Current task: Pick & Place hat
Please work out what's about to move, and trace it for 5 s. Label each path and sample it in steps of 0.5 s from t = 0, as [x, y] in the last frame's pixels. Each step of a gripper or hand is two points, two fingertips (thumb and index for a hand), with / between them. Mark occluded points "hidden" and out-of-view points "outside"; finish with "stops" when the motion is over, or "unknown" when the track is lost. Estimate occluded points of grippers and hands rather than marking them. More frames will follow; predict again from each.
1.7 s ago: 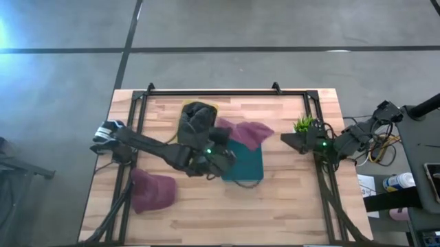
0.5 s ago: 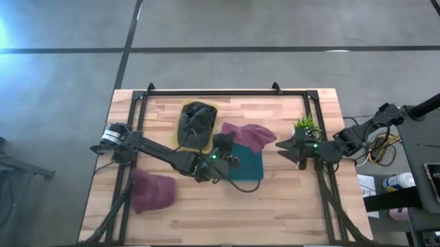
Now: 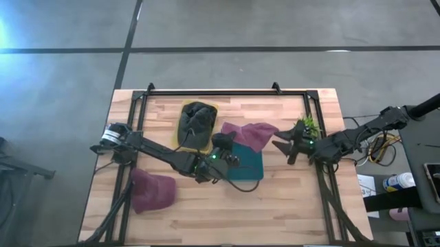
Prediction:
maroon cap: [250, 134] [250, 134] [250, 134] [252, 136] [253, 138] [255, 140] [261, 133] [249, 155] [247, 159] [247, 154] [245, 149]
robot's left gripper: [235, 132]/[235, 132] [232, 129]/[232, 130] [234, 130]/[234, 130] [235, 133]/[235, 134] [239, 136]/[239, 138] [228, 132]/[230, 136] [223, 136]/[227, 141] [209, 146]/[212, 151] [208, 149]/[211, 154] [208, 147]/[211, 152] [208, 145]/[211, 150]
robot's right gripper: [273, 134]/[272, 142] [274, 131]/[272, 138] [273, 126]/[272, 134] [270, 126]/[269, 133] [268, 130]/[268, 133] [268, 131]/[268, 131] [264, 122]/[264, 122] [249, 150]/[249, 150] [248, 152]/[248, 152] [240, 143]/[240, 142] [240, 142]/[240, 142]

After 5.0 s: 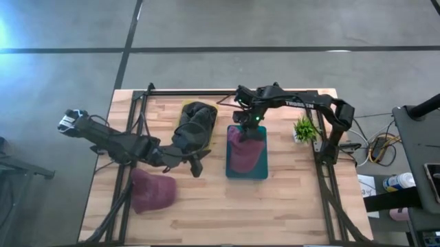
maroon cap: [151, 191] [151, 191] [151, 191] [151, 191] [151, 191] [173, 196] [211, 185] [215, 189] [220, 193] stops
robot's left gripper: [208, 145]/[211, 150] [208, 143]/[211, 148] [208, 140]/[211, 145] [182, 167]/[185, 171] [158, 179]/[160, 184] [184, 186]/[185, 192] [197, 175]/[200, 180] [186, 169]/[189, 173] [200, 189]/[203, 192] [204, 211]/[205, 216] [210, 217]/[211, 222]
robot's right gripper: [240, 142]/[240, 142] [243, 141]/[242, 138] [253, 132]/[253, 125] [258, 135]/[258, 128] [261, 148]/[260, 141] [262, 149]/[262, 142] [264, 151]/[264, 144] [268, 182]/[266, 175] [262, 210]/[264, 206] [254, 215]/[258, 213] [244, 210]/[248, 210]

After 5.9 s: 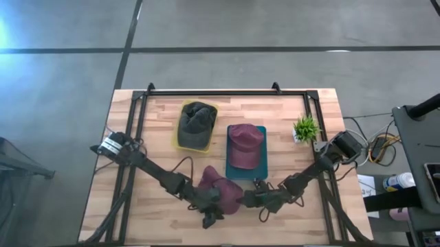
maroon cap: [245, 145] [250, 137] stops
maroon cap: [219, 190] [215, 179] [214, 183] [221, 172] [227, 169] [234, 167] [235, 171] [235, 170] [237, 170] [240, 170] [243, 171]
teal tray: [247, 152] [249, 143] stops
robot's left gripper: [224, 216]/[224, 220] [229, 216]/[229, 221] [229, 214]/[229, 219] [190, 183]/[192, 187] [201, 159]/[202, 164] [218, 169]/[215, 173] [212, 175]/[206, 178] [214, 181]/[207, 184] [216, 181]/[208, 183] [216, 181]/[208, 183] [219, 170]/[212, 173]
robot's right gripper: [234, 197]/[237, 197] [233, 187]/[233, 187] [231, 191]/[231, 191] [244, 183]/[244, 183] [259, 177]/[259, 176] [259, 176]/[259, 176] [263, 179]/[263, 179] [263, 172]/[263, 172] [261, 172]/[261, 171] [259, 171]/[257, 169] [262, 170]/[261, 170]

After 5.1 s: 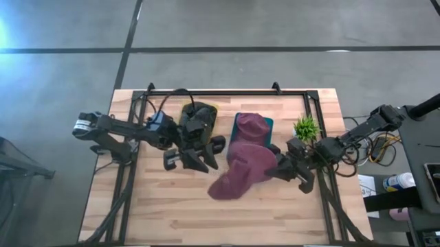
maroon cap: [243, 171] [246, 165] [244, 160] [244, 156] [244, 152] [245, 150] [245, 149] [245, 149] [244, 149] [240, 151] [237, 153]
hand on the right: outside outside outside outside outside [60, 86]/[67, 89] [69, 53]/[72, 58] [91, 11]/[94, 13] outside outside outside
robot's left gripper: [216, 168]/[208, 171] [206, 164]/[198, 167] [220, 148]/[217, 152] [218, 143]/[212, 150] [215, 146]/[209, 153] [221, 150]/[215, 157] [217, 148]/[211, 155] [223, 151]/[218, 158] [227, 154]/[223, 161] [227, 156]/[226, 158] [229, 156]/[229, 156]
robot's right gripper: [265, 172]/[265, 172] [268, 168]/[268, 168] [268, 163]/[268, 163] [267, 161]/[267, 160] [267, 159]/[266, 158] [268, 155]/[268, 155] [267, 155]/[267, 155] [267, 155]/[267, 155] [267, 154]/[267, 154] [264, 158]/[264, 157] [263, 156]/[262, 154]

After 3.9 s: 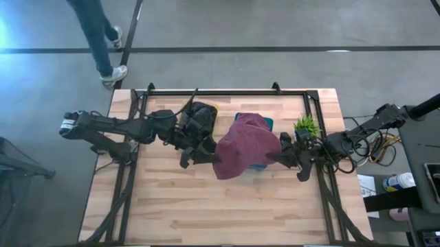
maroon cap: [251, 134] [251, 134] [251, 134] [251, 134] [251, 134] [251, 134] [251, 134] [251, 137] [236, 152] [229, 164] [232, 170]
maroon cap: [245, 149] [241, 151] [237, 152] [236, 154] [243, 150] [240, 146] [229, 150] [217, 149] [212, 151] [220, 163] [231, 174]
teal tray: [250, 141] [250, 141] [250, 141] [250, 141] [250, 141] [250, 141] [250, 141] [249, 144] [237, 158] [234, 170] [240, 176]
robot's left gripper: [226, 153]/[221, 160] [228, 155]/[226, 159] [229, 157]/[229, 157] [233, 146]/[233, 146] [247, 148]/[247, 148] [241, 148]/[241, 148] [231, 151]/[231, 151] [218, 144]/[218, 144] [211, 147]/[211, 147] [221, 165]/[221, 165] [233, 169]/[233, 169]
robot's right gripper: [267, 154]/[267, 154] [264, 158]/[264, 158] [262, 155]/[261, 153] [278, 161]/[279, 158] [280, 171]/[282, 168] [272, 178]/[274, 175] [262, 178]/[263, 172] [252, 175]/[252, 170] [250, 182]/[250, 181] [262, 190]/[262, 190] [267, 192]/[263, 187]

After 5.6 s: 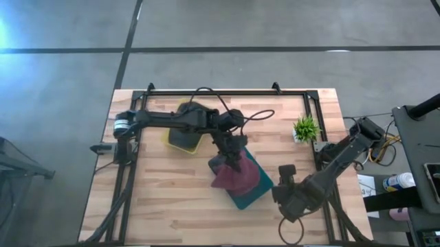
robot's left gripper: [240, 173]/[240, 173] [242, 176]/[242, 176] [239, 178]/[239, 178] [243, 183]/[243, 183] [252, 181]/[252, 181] [255, 174]/[253, 178] [250, 169]/[249, 173] [242, 164]/[243, 169] [216, 170]/[217, 175] [225, 183]/[226, 189] [222, 166]/[225, 172]

